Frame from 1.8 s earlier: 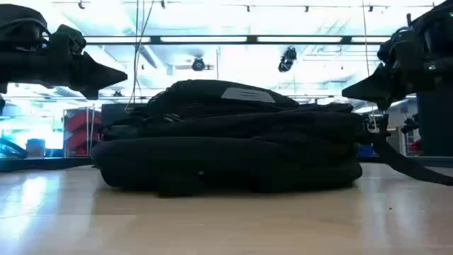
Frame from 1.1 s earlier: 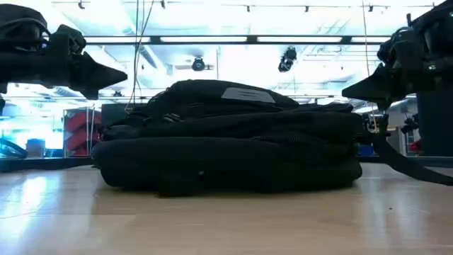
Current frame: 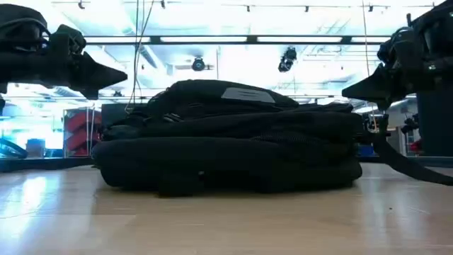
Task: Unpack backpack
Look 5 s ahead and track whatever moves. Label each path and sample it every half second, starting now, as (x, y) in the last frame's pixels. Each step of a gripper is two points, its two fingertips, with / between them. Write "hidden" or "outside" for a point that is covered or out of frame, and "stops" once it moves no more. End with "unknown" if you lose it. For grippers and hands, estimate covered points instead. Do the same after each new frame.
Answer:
left gripper: (127, 77)/(127, 74) (127, 77)/(127, 74) (127, 77)/(127, 74) (127, 77)/(127, 74) (127, 77)/(127, 74) (127, 77)/(127, 74) (127, 77)/(127, 74) (127, 77)/(127, 74) (127, 78)/(127, 75) (127, 83)/(126, 80) (127, 88)/(126, 85)
right gripper: (342, 94)/(343, 91) (342, 94)/(343, 91) (342, 94)/(343, 91) (341, 91)/(342, 88) (341, 87)/(341, 84) (340, 82)/(340, 79) outside outside outside outside outside

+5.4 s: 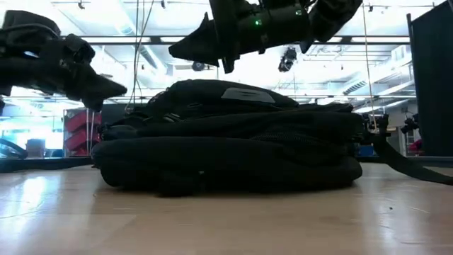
black backpack: (228, 140) (230, 140) (232, 140) (272, 139) (304, 139) stops
left gripper: (127, 91)/(126, 89) (123, 115)/(125, 110) (120, 139)/(125, 132) (157, 136)/(162, 129) (197, 119)/(200, 114) (207, 91)/(205, 81) (213, 62)/(198, 38) (217, 74)/(206, 60) (215, 92)/(209, 75) (215, 100)/(211, 81) (218, 100)/(213, 85)
right gripper: (170, 52)/(169, 48) (173, 53)/(173, 49) (176, 54)/(176, 51) (191, 44)/(190, 40) (218, 41)/(217, 37) (245, 63)/(244, 59) (251, 110)/(249, 105) (233, 134)/(231, 130) (240, 138)/(238, 134) (246, 142)/(244, 138) (244, 143)/(242, 139)

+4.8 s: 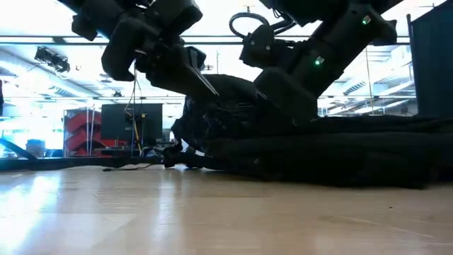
black backpack: (305, 140) (305, 140) (305, 140) (305, 140) (304, 138) (295, 137) (276, 136) (256, 136) (248, 133) stops
left gripper: (218, 97)/(212, 81) (218, 105)/(213, 91) (210, 108)/(221, 100) (209, 129)/(226, 115) (212, 135)/(222, 127) (204, 136)/(208, 132) (179, 135)/(183, 132) (154, 135)/(157, 131) (144, 110)/(148, 106) (152, 84)/(158, 78) (187, 62)/(178, 57)
right gripper: (244, 143)/(242, 139) (244, 142)/(242, 138) (248, 143)/(246, 139) (248, 143)/(246, 139) (239, 131)/(237, 126) (250, 122)/(247, 118) (294, 124)/(291, 120) (339, 126)/(335, 122) (353, 118)/(349, 115) (340, 117)/(336, 113) (334, 116)/(331, 113)

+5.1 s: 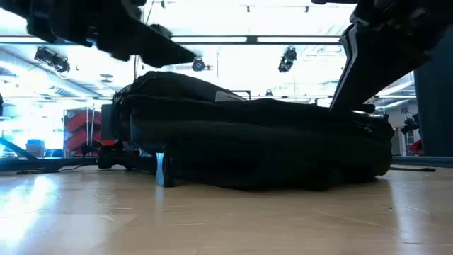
black backpack: (248, 135) (248, 135) (249, 134) (249, 133) (249, 133) (246, 132) (226, 123) (198, 102) (174, 99) (178, 105) (188, 101)
left gripper: (195, 57)/(183, 53) (245, 97)/(245, 91) (277, 118)/(282, 113) (290, 113)/(294, 111) (291, 113)/(294, 111) (285, 109)/(288, 106) (219, 72)/(225, 69) (159, 30)/(167, 26) outside outside outside
right gripper: (333, 116)/(330, 113) (329, 117)/(326, 113) (328, 116)/(325, 113) (329, 111)/(326, 108) (330, 111)/(326, 108) (331, 110)/(327, 107) (350, 93)/(347, 91) (344, 94)/(341, 92) (326, 86)/(323, 84) (321, 46)/(317, 44) (260, 47)/(258, 43)

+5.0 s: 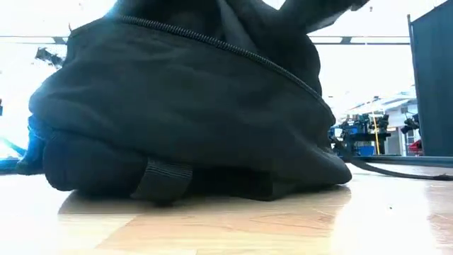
black backpack: (188, 101) (194, 98) (195, 98) (195, 98) (185, 97) (185, 95) (191, 94) (196, 94) (199, 94) (204, 93) (210, 92)
right gripper: (260, 47)/(258, 43) (256, 82)/(252, 76) (236, 97)/(232, 90) (213, 108)/(209, 99) (192, 131)/(187, 121) (193, 124)/(187, 116) (216, 94)/(205, 89) (214, 97)/(203, 92) (195, 123)/(188, 117) (184, 138)/(179, 131) outside

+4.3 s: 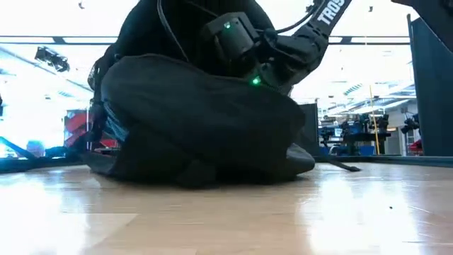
black backpack: (201, 94) (208, 92) (214, 90) (221, 89) (231, 102) (203, 106) (173, 117) stops
translucent mesh pouch with yellow zipper: hidden hidden hidden hidden (212, 16) (261, 28) (285, 115) (280, 126) (356, 146) (392, 154) (396, 154)
left gripper: outside outside outside outside outside (190, 40)/(193, 37) (184, 51)/(187, 48) (186, 52)/(189, 48) (185, 52)/(188, 48) (189, 48)/(191, 45) (191, 46)/(194, 42)
right gripper: (184, 138)/(179, 131) outside outside outside outside outside outside (294, 53)/(288, 49) (364, 119)/(353, 114) (323, 95)/(314, 91) (249, 112)/(234, 100)

